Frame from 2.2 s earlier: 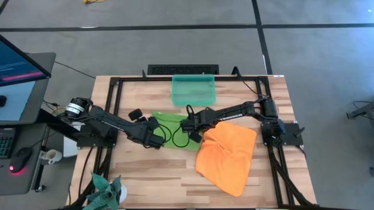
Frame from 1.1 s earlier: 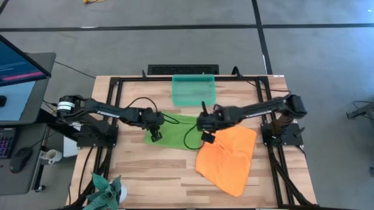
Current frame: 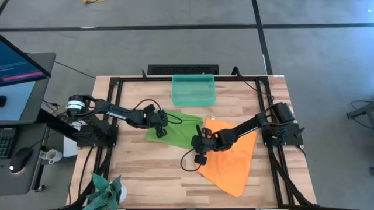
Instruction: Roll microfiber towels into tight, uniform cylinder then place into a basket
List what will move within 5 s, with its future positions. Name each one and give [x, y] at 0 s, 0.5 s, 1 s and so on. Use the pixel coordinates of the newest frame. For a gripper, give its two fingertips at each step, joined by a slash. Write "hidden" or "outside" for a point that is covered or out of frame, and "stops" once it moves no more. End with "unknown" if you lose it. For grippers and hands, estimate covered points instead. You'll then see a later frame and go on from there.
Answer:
orange microfiber towel: [227, 156] [227, 156] [227, 155] [228, 155] [229, 152] [231, 143] [232, 133] stops
robot's left gripper: [162, 121]/[162, 121] [163, 128]/[163, 128] [162, 145]/[162, 145] [163, 147]/[163, 147] [163, 147]/[163, 147] [163, 147]/[163, 147] [162, 147]/[162, 147] [177, 142]/[177, 142] [182, 138]/[182, 138] [189, 142]/[189, 142] [190, 146]/[190, 146]
robot's right gripper: [194, 150]/[195, 146] [193, 149]/[193, 145] [200, 137]/[201, 134] [216, 147]/[217, 144] [228, 140]/[229, 137] [235, 122]/[236, 119] [226, 124]/[229, 122] [222, 119]/[224, 116] [220, 124]/[223, 121] stops

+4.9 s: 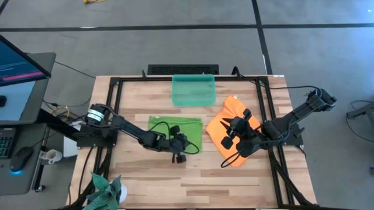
green microfiber towel: [175, 134] [176, 139] [173, 142] [171, 146] stops
robot's left gripper: [190, 144]/[190, 144] [183, 159]/[183, 159] [164, 163]/[164, 163] [166, 134]/[166, 134] [171, 136]/[171, 136] [172, 135]/[172, 135] [173, 131]/[173, 131] [174, 125]/[174, 125] [178, 125]/[178, 125] [173, 137]/[173, 137] [173, 138]/[173, 138]

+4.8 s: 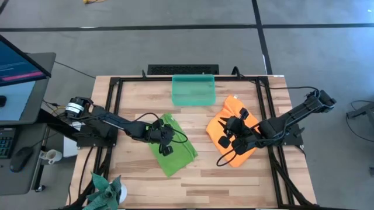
green microfiber towel: [169, 145] [169, 145] [169, 145] [170, 144] [170, 143] [171, 142] [171, 142] [170, 143] [169, 149] [167, 154] [167, 156]
robot's left gripper: [173, 138]/[173, 138] [174, 137]/[174, 137] [178, 138]/[178, 138] [178, 136]/[178, 136] [180, 131]/[180, 131] [179, 127]/[179, 127] [176, 132]/[176, 132] [179, 154]/[179, 154] [170, 173]/[170, 173] [172, 141]/[172, 141] [175, 135]/[175, 135]

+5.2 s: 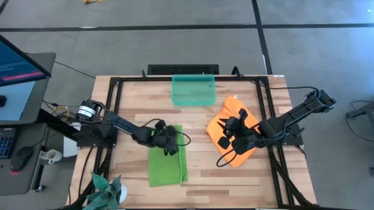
green microfiber towel: [167, 156] [167, 156] [167, 156] [170, 155] [174, 151] [177, 142] [177, 141] [179, 143] [181, 147] stops
robot's left gripper: [177, 135]/[177, 135] [179, 132]/[179, 132] [172, 139]/[172, 139] [172, 156]/[172, 156] [175, 150]/[175, 150] [180, 140]/[180, 140] [177, 130]/[177, 130] [184, 133]/[184, 133] [188, 139]/[188, 139] [172, 136]/[172, 136] [167, 148]/[167, 148]
robot's right gripper: [217, 123]/[219, 119] [217, 123]/[219, 119] [217, 126]/[219, 122] [217, 128]/[219, 124] [217, 127]/[219, 124] [216, 127]/[218, 124] [217, 127]/[218, 124] [217, 127]/[219, 124] [217, 127]/[219, 124] [217, 128]/[219, 124] [212, 132]/[214, 129]

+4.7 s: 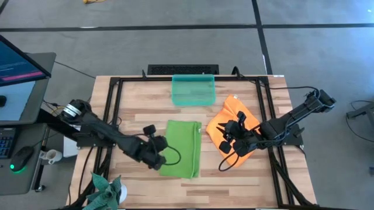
robot's left gripper: [166, 140]/[166, 140] [168, 155]/[168, 155] [172, 161]/[172, 161] [173, 160]/[173, 160] [170, 164]/[170, 164] [169, 164]/[169, 166] [169, 170]/[167, 175] [169, 170]/[167, 174] [171, 166]/[171, 169] [170, 173]/[170, 173] [170, 175]/[170, 175]
robot's right gripper: [216, 128]/[218, 124] [208, 144]/[210, 140] [194, 160]/[194, 156] [194, 167]/[194, 162] [194, 175]/[192, 166] [194, 179]/[193, 170] [197, 177]/[196, 168] [197, 175]/[196, 166] [197, 173]/[196, 168] [197, 175]/[197, 174] [198, 180]/[198, 180]

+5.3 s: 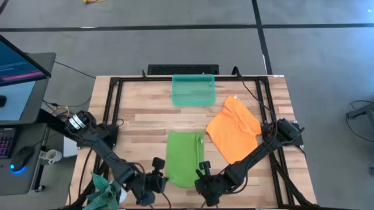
green microfiber towel: [185, 160] [185, 161] [186, 156] [187, 153] stops
robot's left gripper: [169, 179]/[169, 179] [165, 174]/[165, 174] [169, 149]/[169, 149] [171, 146]/[171, 146] [170, 145]/[171, 147] [166, 148]/[167, 153] [176, 154]/[177, 160] [179, 152]/[180, 158] [176, 153]/[177, 158] [173, 156]/[174, 161] [177, 154]/[177, 159]
robot's right gripper: [197, 184]/[197, 184] [197, 180]/[197, 180] [200, 155]/[200, 155] [201, 149]/[201, 149] [199, 145]/[200, 144] [199, 144]/[200, 141] [204, 144]/[206, 137] [204, 159]/[205, 154] [199, 157]/[200, 153] [199, 157]/[200, 153] [202, 153]/[203, 149]

